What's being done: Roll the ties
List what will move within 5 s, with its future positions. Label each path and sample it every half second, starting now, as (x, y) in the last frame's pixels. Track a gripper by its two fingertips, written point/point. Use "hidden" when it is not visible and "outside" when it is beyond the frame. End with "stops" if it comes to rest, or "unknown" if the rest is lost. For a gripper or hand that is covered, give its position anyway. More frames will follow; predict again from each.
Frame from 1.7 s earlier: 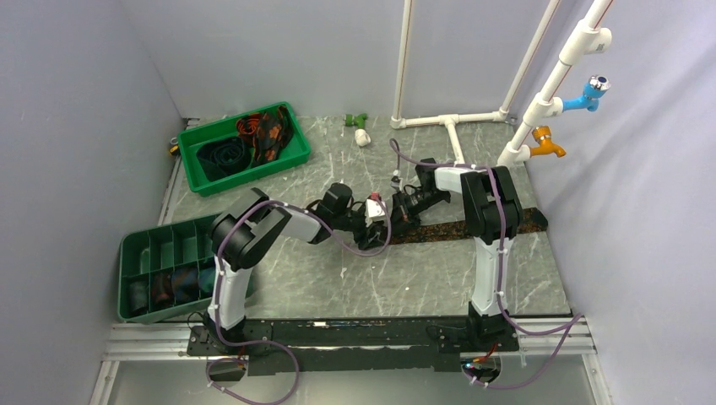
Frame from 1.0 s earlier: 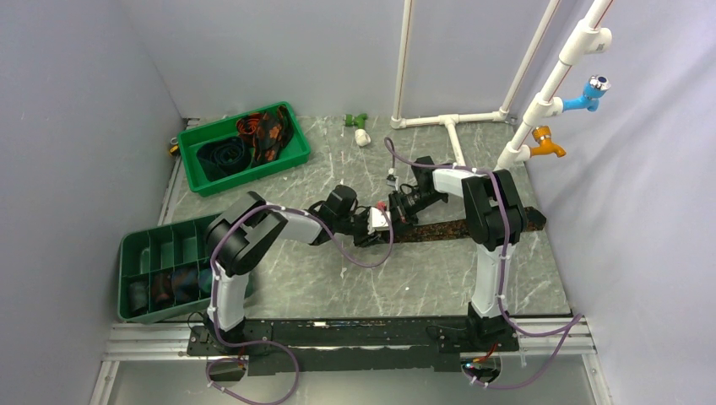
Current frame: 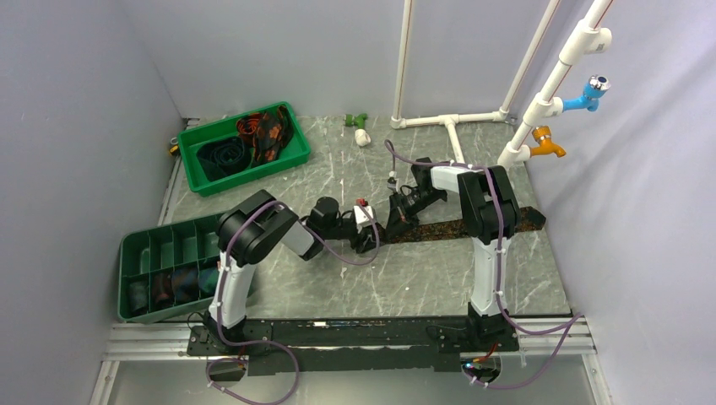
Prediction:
robot's left gripper: (382, 228)/(385, 244) (384, 232)/(385, 241) (382, 232)/(383, 241) (382, 232)/(383, 241) (380, 228)/(382, 249) (391, 232)/(391, 242) (383, 233)/(384, 241) (382, 233)/(383, 241) (381, 232)/(382, 241) (370, 227)/(373, 252) (389, 227)/(391, 242)

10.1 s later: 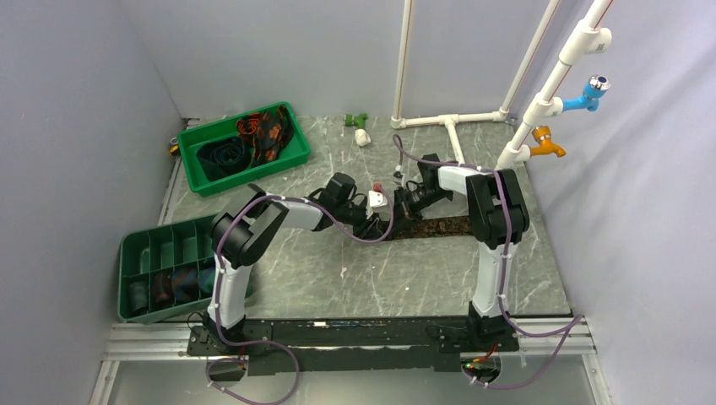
robot's right gripper: (387, 231)/(388, 231) (388, 235)/(389, 235) (389, 235)/(389, 236) (387, 234)/(389, 235) (386, 230)/(390, 231) (387, 229)/(387, 229) (388, 232)/(388, 232) (387, 232)/(387, 232) (387, 232)/(387, 232) (393, 228)/(398, 229) (384, 217)/(391, 221)

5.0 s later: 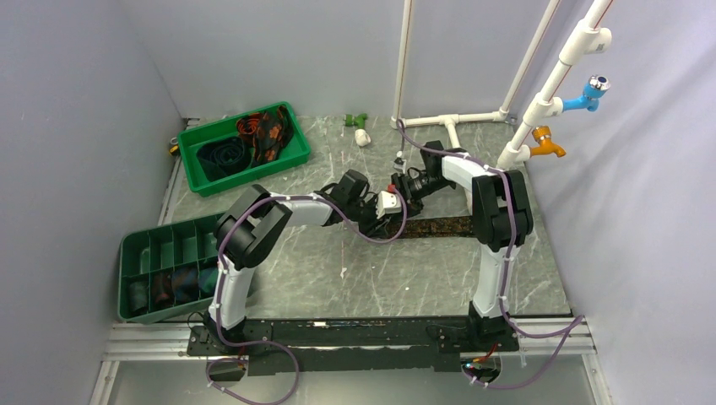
robot's right gripper: (383, 217)/(390, 221) (386, 225)/(386, 225) (391, 229)/(391, 229) (401, 232)/(401, 232) (401, 233)/(401, 233) (392, 234)/(393, 235) (392, 224)/(400, 226) (388, 225)/(389, 225) (391, 228)/(392, 228) (398, 230)/(398, 230) (399, 231)/(399, 231)

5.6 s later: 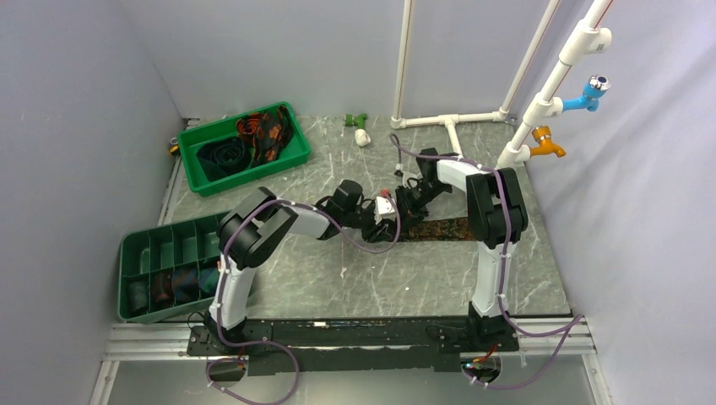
robot's left gripper: (391, 228)/(393, 238) (384, 229)/(385, 240) (384, 230)/(386, 240) (385, 222)/(387, 241) (397, 226)/(397, 245) (401, 229)/(401, 241) (390, 232)/(391, 242) (388, 232)/(390, 242) (388, 225)/(390, 249) (371, 209)/(379, 233) (380, 211)/(383, 236)

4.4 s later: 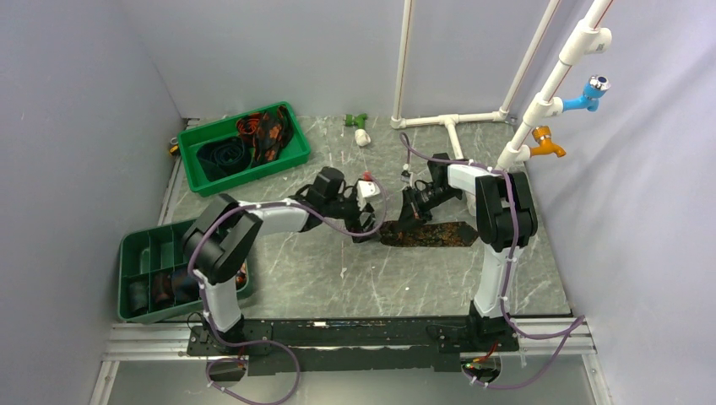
dark brown patterned tie: (427, 234) (427, 234) (430, 236) (406, 232) (401, 230) (403, 230) (404, 230) (406, 230) (408, 232) stops
robot's left gripper: (374, 211)/(381, 236) (377, 206)/(381, 232) (398, 231)/(399, 250) (374, 233)/(376, 245) (364, 232)/(366, 243) (367, 231)/(368, 243) (369, 226)/(371, 246) (380, 226)/(382, 245) (382, 229)/(383, 239) (382, 229)/(382, 240) (385, 224)/(385, 244)
robot's right gripper: (397, 232)/(397, 233) (398, 232)/(399, 232) (402, 235)/(402, 235) (384, 234)/(386, 234) (382, 227)/(390, 229) (373, 231)/(378, 233) (380, 233)/(380, 233) (385, 233)/(385, 233) (389, 228)/(395, 229) (379, 228)/(387, 230) (391, 231)/(391, 231)

